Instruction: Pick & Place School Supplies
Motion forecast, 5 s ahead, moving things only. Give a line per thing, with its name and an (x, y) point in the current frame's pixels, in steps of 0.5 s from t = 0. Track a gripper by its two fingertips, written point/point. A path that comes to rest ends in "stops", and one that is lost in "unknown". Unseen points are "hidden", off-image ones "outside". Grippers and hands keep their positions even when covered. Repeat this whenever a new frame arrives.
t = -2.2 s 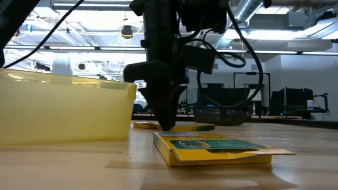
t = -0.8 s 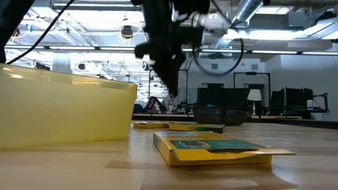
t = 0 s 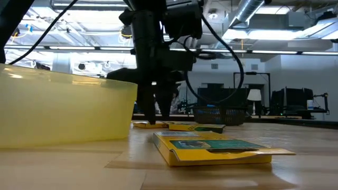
translucent yellow plastic bin: (61, 107) (66, 96) (82, 78) (84, 100) (84, 108) stops
yellow and green crayon box: (196, 128) (196, 127) (198, 126) (203, 116) (196, 100) (177, 79) (155, 62) (112, 72) (69, 82) hidden hidden
robot's left gripper: (166, 119)/(154, 123) (166, 130)/(158, 134) (172, 123)/(168, 126) (172, 118)/(172, 118) (177, 74)/(177, 74) (165, 55)/(165, 55) (150, 29)/(150, 29) (127, 23)/(127, 23) (82, 47)/(82, 47) (99, 53)/(97, 50) (115, 34)/(116, 29)

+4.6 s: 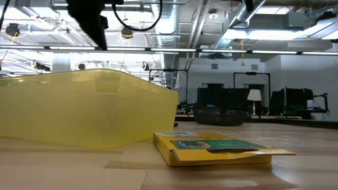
robot's left gripper: (106, 51)/(104, 47) (118, 30)/(118, 24) (145, 52)/(145, 44) (125, 109)/(124, 107) (121, 78)/(121, 75) (143, 56)/(145, 53) (146, 55)/(148, 52) (146, 57)/(148, 54) (147, 57)/(149, 54) (148, 67)/(151, 64) (138, 79)/(141, 77)

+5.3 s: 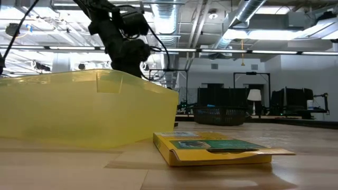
translucent yellow plastic bin: (84, 108) (84, 108) (84, 108) (84, 108) (84, 108) (84, 108) (87, 108) (94, 109) stops
robot's left gripper: (137, 93)/(141, 88) (144, 65)/(146, 58) (152, 29)/(148, 17) (139, 14)/outside outside (248, 17)/outside (233, 101)/(252, 90) (224, 147)/(243, 146) outside (160, 25)/(163, 22) (142, 91)/(142, 90)
robot's right gripper: outside outside outside outside outside outside outside outside outside (222, 4)/(223, 7) (205, 25)/(207, 28)

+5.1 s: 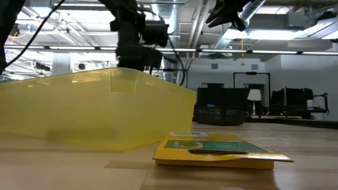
robot's left gripper: (135, 99)/(135, 99) (161, 101)/(161, 101) (157, 132)/(157, 132) (157, 126)/(157, 126) (160, 102)/(160, 102) (131, 92)/(135, 86) (115, 110)/(121, 103) (119, 119)/(124, 112) (124, 124)/(129, 119) (134, 123)/(139, 117) (136, 120)/(141, 114)
robot's right gripper: (206, 24)/(208, 27) (209, 29)/(211, 32) (210, 29)/(212, 32) (209, 27)/(211, 30) (209, 26)/(210, 29) (207, 22)/(208, 25) (206, 14)/(207, 18) (206, 7)/(207, 11) stops

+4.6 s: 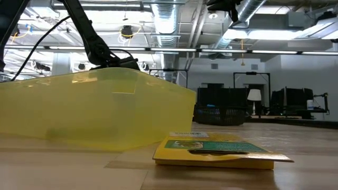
robot's left gripper: (135, 123)/(140, 117) (136, 119)/(140, 115) (134, 129)/(141, 122) (138, 126)/(138, 126) (148, 89)/(148, 89) (135, 43)/(135, 43) (84, 29)/(84, 29) (52, 85)/(53, 84) (75, 64)/(80, 48) outside outside
robot's right gripper: (206, 7)/(207, 10) (206, 7)/(207, 10) (206, 7)/(207, 10) (207, 9)/(208, 12) (208, 9)/(209, 12) (208, 9)/(209, 12) (208, 9)/(209, 12) (208, 9)/(209, 12) (207, 4)/(208, 7) outside outside

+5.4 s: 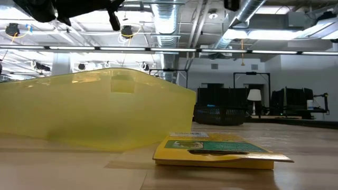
translucent yellow plastic bin: (95, 109) (95, 109) (95, 109) (95, 109) (95, 109) (91, 109) (83, 110) (80, 110) stops
yellow crayon box with barcode: (214, 150) (214, 150) (214, 150) (214, 150) (214, 150) (208, 144) (198, 134) (197, 128) (203, 126) stops
robot's right gripper: outside (217, 6)/(217, 7) (154, 9)/(154, 9) (194, 86)/(194, 86) (216, 131)/(216, 131) (213, 144)/(213, 144) (200, 140)/(200, 140) (197, 130)/(197, 130) (191, 88)/(192, 89) (244, 91)/(249, 93) (231, 124)/(242, 129)

